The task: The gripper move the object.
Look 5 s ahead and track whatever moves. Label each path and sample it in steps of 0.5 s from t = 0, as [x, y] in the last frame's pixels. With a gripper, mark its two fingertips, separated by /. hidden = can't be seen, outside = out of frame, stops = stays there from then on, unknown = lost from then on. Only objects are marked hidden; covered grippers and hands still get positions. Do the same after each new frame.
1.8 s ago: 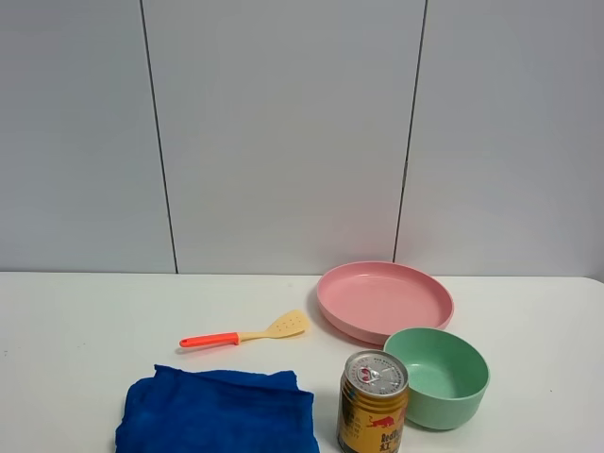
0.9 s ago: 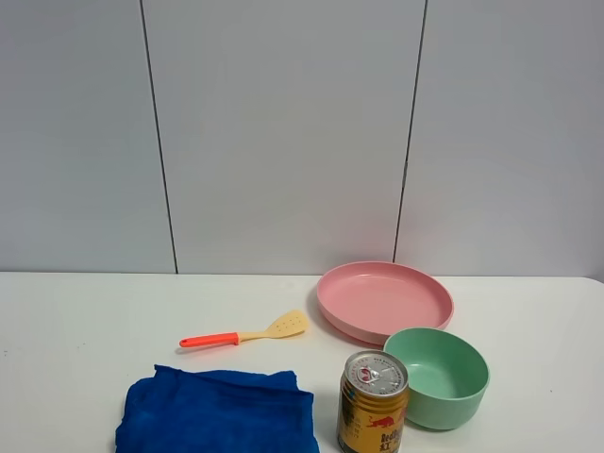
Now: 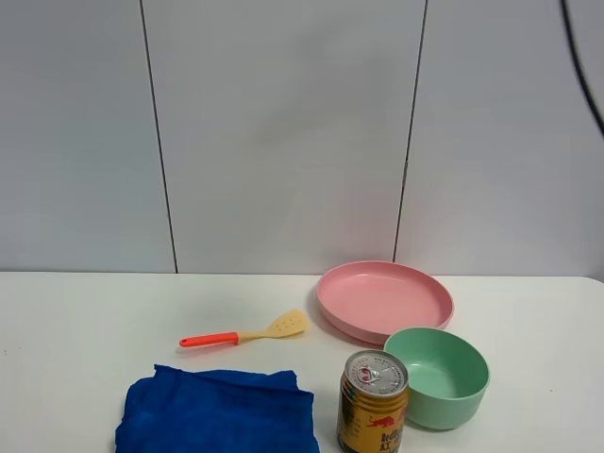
yellow toy spatula with orange handle: [249, 334] [249, 334] [249, 334] [249, 334] [249, 334] [249, 334] [249, 334] [249, 334] [247, 336] [244, 332] [249, 272]
black robot gripper: outside outside [219, 269]/[276, 239] [227, 311]/[264, 270] [227, 335]/[256, 295] [228, 353]/[254, 314] [229, 351]/[251, 321] [231, 350]/[247, 327] [230, 346]/[241, 332] [228, 334]/[233, 327] [230, 272]/[238, 266]

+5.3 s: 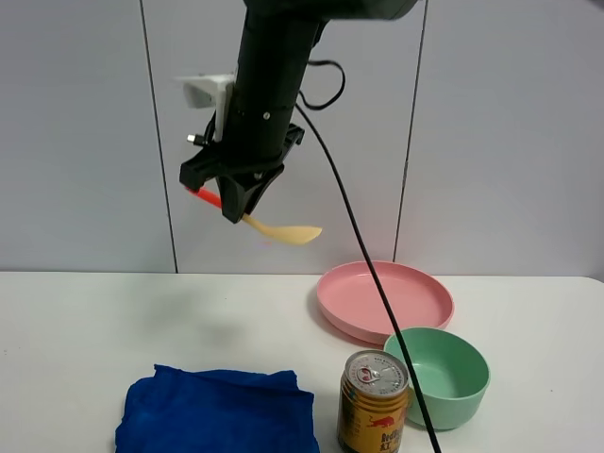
yellow toy spatula with orange handle: [255, 222] [311, 134] [387, 132] [542, 183] [581, 244] [569, 285] [537, 305] [509, 305] [491, 311] stops
black robot gripper: [234, 223]/[243, 216] [288, 131]/[300, 125] [361, 130]/[373, 124] [512, 180]/[524, 174] [560, 240]/[574, 236] [549, 275]/[565, 273] [517, 288]/[532, 288] [492, 290]/[506, 290] [478, 292]/[492, 293] [472, 289]/[488, 290] [483, 263]/[516, 260]

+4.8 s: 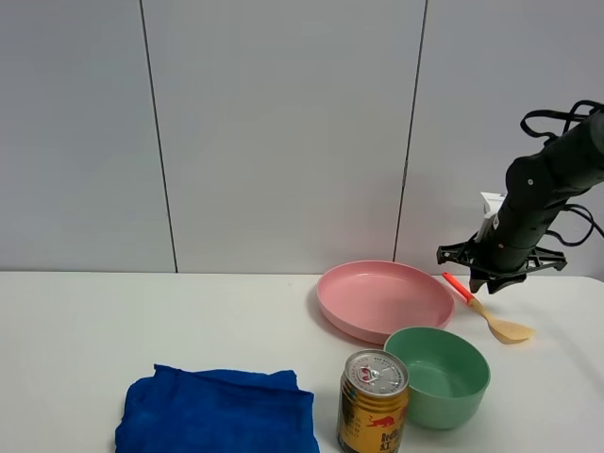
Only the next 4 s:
black robot gripper: [473, 293]/[491, 293] [503, 203]/[566, 193] outside outside outside outside outside outside outside

